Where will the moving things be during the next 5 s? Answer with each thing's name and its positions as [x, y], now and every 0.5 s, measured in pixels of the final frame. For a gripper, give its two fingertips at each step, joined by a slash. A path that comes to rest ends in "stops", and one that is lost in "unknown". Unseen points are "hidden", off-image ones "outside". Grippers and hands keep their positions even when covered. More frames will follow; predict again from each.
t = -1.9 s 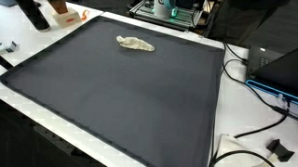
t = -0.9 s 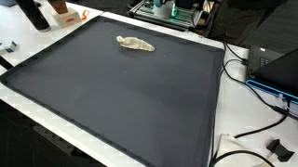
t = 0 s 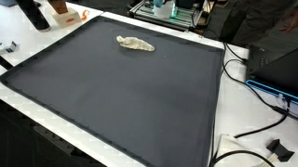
teal measuring scoop: [158, 1] [158, 1] [158, 1] [155, 1] [151, 0] [148, 1] [142, 7] [135, 15] [129, 18] [122, 23] [119, 26]
gripper: outside outside outside outside outside outside [129, 4]/outside [125, 12]/[127, 1] [119, 15]/[121, 4] [114, 19]/[115, 10] [109, 21]/[110, 14]

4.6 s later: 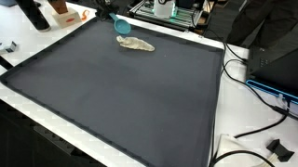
teal measuring scoop: [121, 25] [118, 26] [116, 27] [118, 24] [119, 19] [113, 16] [106, 12] [104, 11] [101, 11] [97, 11] [97, 14]
gripper: [113, 19]/[113, 11] [109, 21]/[109, 15] [109, 19]/[110, 14] [110, 12]/[113, 9] [112, 5]/[117, 6] [108, 0]/[114, 5] outside/[107, 4] outside/[105, 7] [99, 0]/[104, 10] [97, 2]/[103, 13] [99, 6]/[106, 16]

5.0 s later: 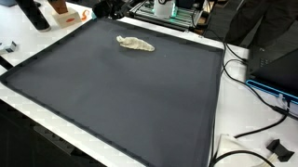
teal measuring scoop: [97, 14] [101, 18] [105, 21] [111, 25] [111, 21] [114, 14] [123, 11] [130, 8] [133, 4] [133, 2] [132, 5]
gripper: [99, 6]/[106, 16] [104, 11]/[111, 21] [110, 14]/[117, 23] [115, 18]/[123, 26] [115, 10]/[124, 19] outside/[127, 7] outside/[134, 0] outside outside outside outside

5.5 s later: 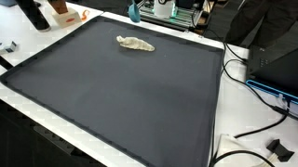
teal measuring scoop: [134, 11] [138, 12] [130, 13] [122, 20] [117, 30] [116, 35] [117, 37] stops
gripper: outside [128, 1]/outside [121, 5]/outside [115, 13]/[117, 6] [112, 22]/[112, 17] [111, 28]/[111, 24] [111, 29]/[111, 25] [111, 30]/[110, 26] stops

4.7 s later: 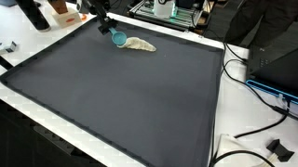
teal measuring scoop: [118, 37] [118, 37] [118, 37] [120, 35] [121, 27] [122, 17] [120, 5] [122, 2] [127, 0] [127, 0] [123, 0]
gripper: [113, 32]/[112, 27] [112, 32]/[112, 27] [112, 31]/[112, 26] [112, 28]/[114, 24] [115, 20]/[119, 15] [114, 4]/[121, 1] outside outside outside outside outside

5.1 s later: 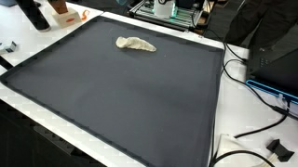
teal measuring scoop: [122, 0] [113, 1] [108, 1] [107, 3] [108, 8] [110, 14] [111, 20] [112, 26] [115, 31] [121, 33] [125, 34]
gripper: outside outside outside outside/[118, 5] [116, 2]/[119, 14] [118, 9]/[121, 21] [117, 12]/[121, 23] [118, 17]/[124, 28] [123, 26]/[130, 35] [127, 25]/[135, 33] [132, 19]/[142, 26]

